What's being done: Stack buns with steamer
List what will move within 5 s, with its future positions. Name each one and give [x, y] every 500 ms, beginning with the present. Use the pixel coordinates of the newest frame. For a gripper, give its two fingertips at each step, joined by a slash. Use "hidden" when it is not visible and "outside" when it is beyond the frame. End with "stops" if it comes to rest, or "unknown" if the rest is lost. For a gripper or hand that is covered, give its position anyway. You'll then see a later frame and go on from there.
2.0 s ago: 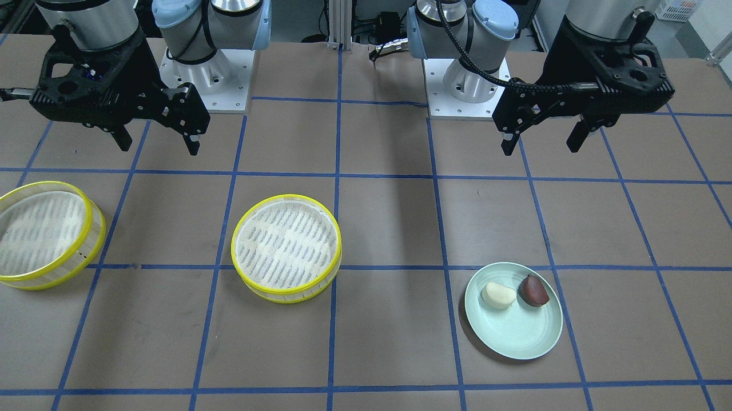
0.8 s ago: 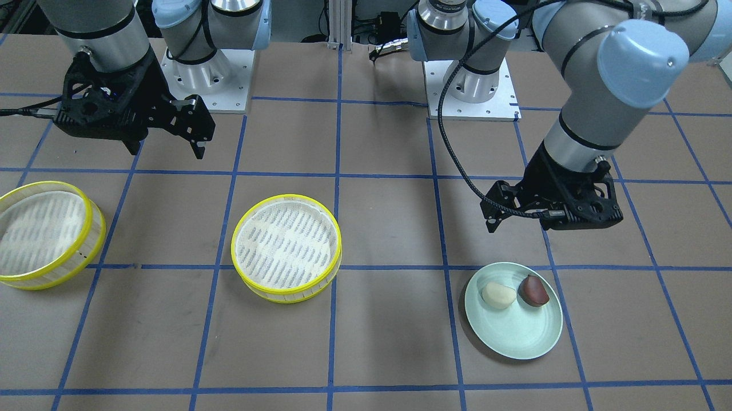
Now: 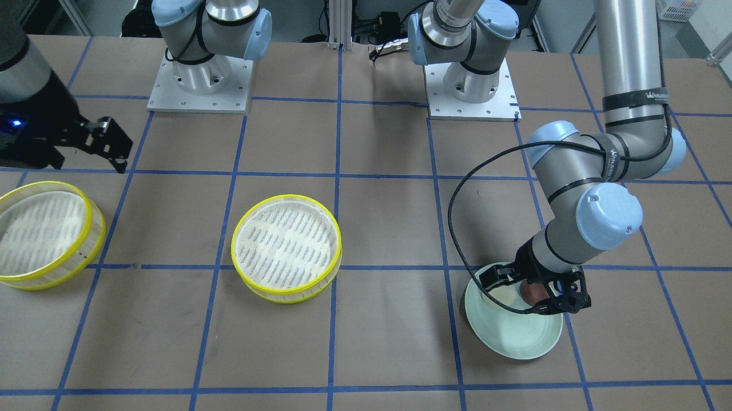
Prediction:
yellow-rimmed steamer tray: [46, 234] [46, 234] [46, 234] [43, 231] [38, 225] [33, 219] [44, 215] [87, 215] [143, 218] [207, 223] [271, 229]
white bun: [499, 295] [499, 295] [501, 298] [473, 291] [409, 272] [344, 253] [300, 243] [295, 251] hidden hidden hidden
robot's left gripper: [525, 280]/[486, 288] [517, 287]/[482, 298] [509, 290]/[482, 300] [502, 298]/[495, 300] [431, 275]/[425, 277] [317, 239]/[312, 240] [304, 233]/[294, 236] [336, 229]/[294, 241] [384, 241]/[339, 253] [521, 268]/[477, 281] [554, 292]/[516, 304]
robot's right gripper: [122, 168]/[64, 164] [29, 186]/outside outside outside outside outside outside [14, 211]/[10, 211] [74, 220]/[69, 221] [171, 223]/[166, 223] [221, 225]/[217, 225]

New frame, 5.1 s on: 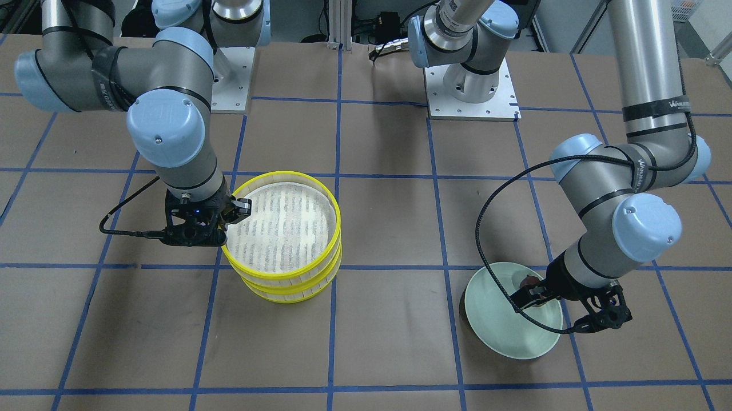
brown bun: [534, 291] [534, 291] [529, 291] [525, 292] [527, 295] [518, 282] [510, 269] [440, 249] [373, 237] [338, 241] [307, 245]
robot's left gripper: [553, 296]/[515, 308] [545, 298]/[509, 310] [538, 297]/[506, 307] [525, 303]/[517, 306] [527, 307]/[523, 309] [537, 307]/[533, 308] [520, 283]/[516, 285] [448, 258]/[444, 260] [358, 232]/[353, 233] [311, 226]/[306, 227] [316, 227]/[293, 235]
robot's right gripper: [224, 226]/[220, 226] [229, 229]/[225, 229] [232, 233]/[228, 233] [232, 233]/[228, 233] [230, 236]/[226, 236] [230, 236]/[224, 236] [244, 230]/[197, 229] [227, 179]/[165, 177] [221, 130]/[156, 127] [216, 126]/[152, 121] [181, 133]/[117, 127]

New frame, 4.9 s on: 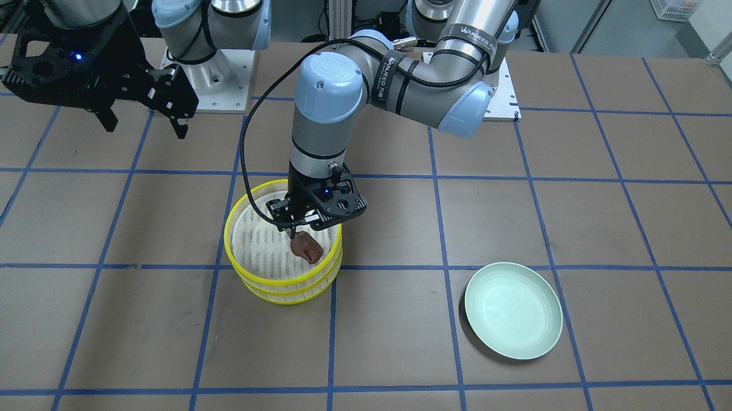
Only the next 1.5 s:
robot's left gripper: [313, 228]/[294, 235] [356, 224]/[311, 238] [475, 211]/[423, 221] [554, 165]/[499, 175]

